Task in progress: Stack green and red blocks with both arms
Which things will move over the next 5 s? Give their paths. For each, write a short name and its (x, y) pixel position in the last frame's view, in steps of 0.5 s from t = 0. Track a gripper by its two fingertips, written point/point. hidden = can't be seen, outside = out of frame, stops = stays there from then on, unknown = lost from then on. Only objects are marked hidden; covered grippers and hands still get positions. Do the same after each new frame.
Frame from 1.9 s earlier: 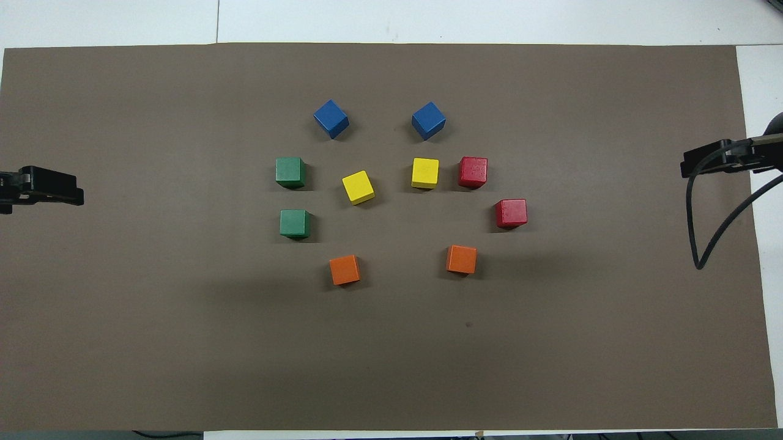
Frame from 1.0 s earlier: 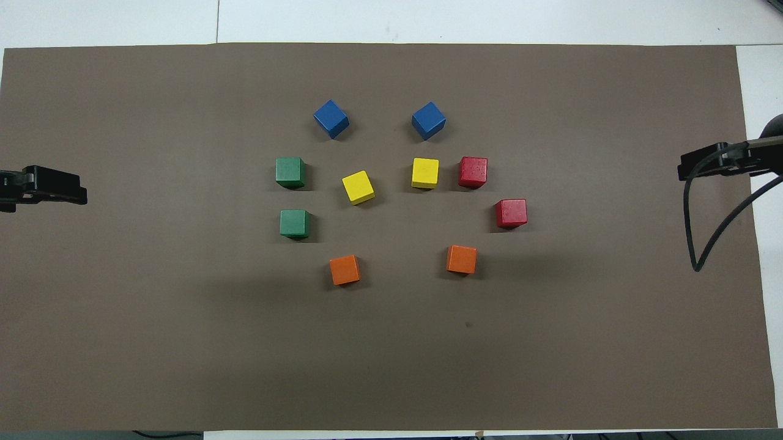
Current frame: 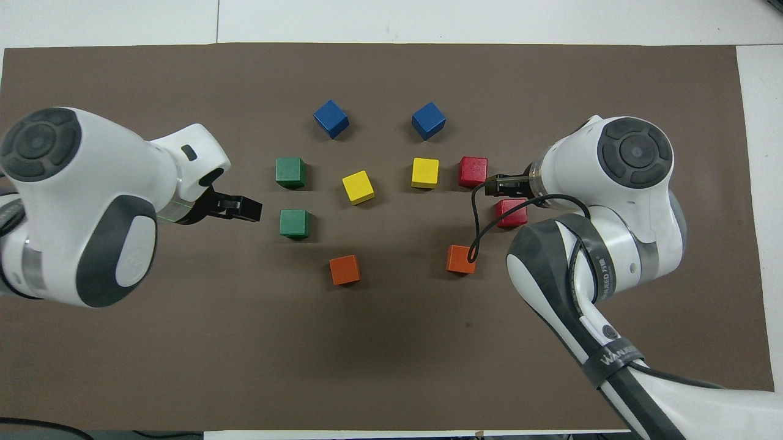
green block: (294, 224) (294, 224) (294, 224) (294, 224) (296, 225) (272, 212) (171, 206) (86, 211) (97, 218) stops
red block: (511, 213) (511, 213) (511, 213) (511, 213) (545, 198) (611, 182) (635, 181) (629, 186) (625, 192) (625, 192) hidden
robot's left gripper: (249, 212)/(199, 206) (295, 215)/(248, 211) (301, 217)/(258, 216) (321, 222)/(279, 222) (319, 225)/(282, 225) (297, 216)/(273, 216) (172, 200)/(146, 201) (98, 219)/(73, 219) (112, 221)/(88, 222) (114, 222)/(90, 223) (111, 215)/(68, 215)
robot's right gripper: (547, 190)/(499, 189) (544, 199)/(498, 197) (540, 205)/(495, 203) (536, 208)/(493, 207) (531, 206)/(506, 206) (642, 167)/(616, 171) (646, 177)/(620, 181) (639, 180)/(614, 183) (642, 183)/(615, 186) (656, 174)/(612, 181) (648, 136)/(590, 139)

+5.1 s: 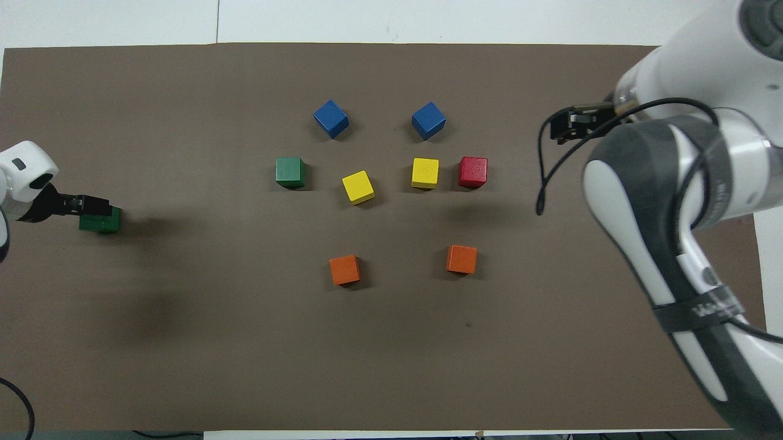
green block: (290, 172) (290, 172) (290, 172) (290, 172) (290, 172) (286, 172) (200, 167) (104, 187) (65, 216) (66, 220) (73, 218)
red block: (473, 171) (473, 171) (473, 171) (473, 171) (473, 171) (473, 171) (473, 172) (522, 155) (644, 140) (655, 146) (650, 161)
robot's left gripper: (102, 203)/(58, 203) (203, 153)/(155, 158) (291, 156)/(247, 158) (300, 153)/(258, 154) (310, 165)/(269, 164) (303, 168)/(279, 167) (247, 156)/(221, 156) (99, 189)/(71, 185) (81, 214)/(55, 211) (85, 215)/(60, 213) (87, 216)/(62, 215)
robot's right gripper: (599, 140)/(541, 137) (520, 151)/(470, 140) (511, 157)/(465, 146) (506, 166)/(462, 155) (500, 169)/(458, 159) (498, 173)/(457, 163) (491, 175)/(460, 168) (536, 155)/(509, 155) (667, 138)/(636, 146) (668, 157)/(639, 164) (661, 175)/(634, 180)

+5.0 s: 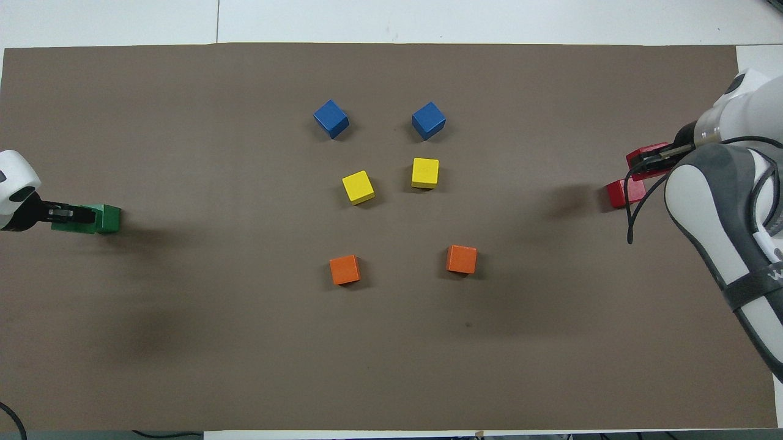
red block: (650, 161) (647, 176) (643, 185) stops
robot's left gripper: (87, 216)/(62, 215) (88, 211)/(63, 211) (90, 208)/(65, 208) (101, 209)/(57, 209) (79, 198)/(33, 197) (46, 190)/outside (38, 188)/outside (48, 189)/outside (66, 189)/(1, 190) (72, 188)/(7, 190) (74, 190)/(10, 193)
robot's right gripper: (661, 175)/(634, 180) (659, 180)/(632, 185) (654, 185)/(628, 191) (652, 185)/(626, 191) (652, 185)/(626, 191) (655, 185)/(629, 191) (655, 186)/(629, 191) (667, 181)/(623, 190) (669, 178)/(624, 188) (689, 173)/(636, 182) (717, 227)/(654, 236)

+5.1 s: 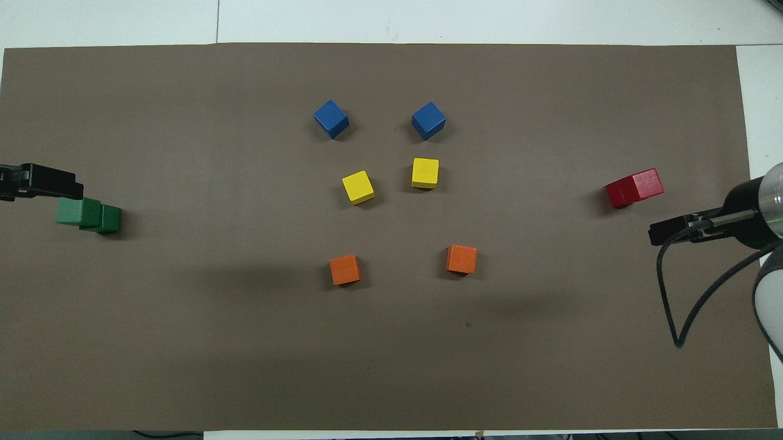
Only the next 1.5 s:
robot's right gripper: (720, 228)/(656, 237) (697, 218)/(634, 229) (709, 204)/(645, 211) (710, 186)/(646, 193)

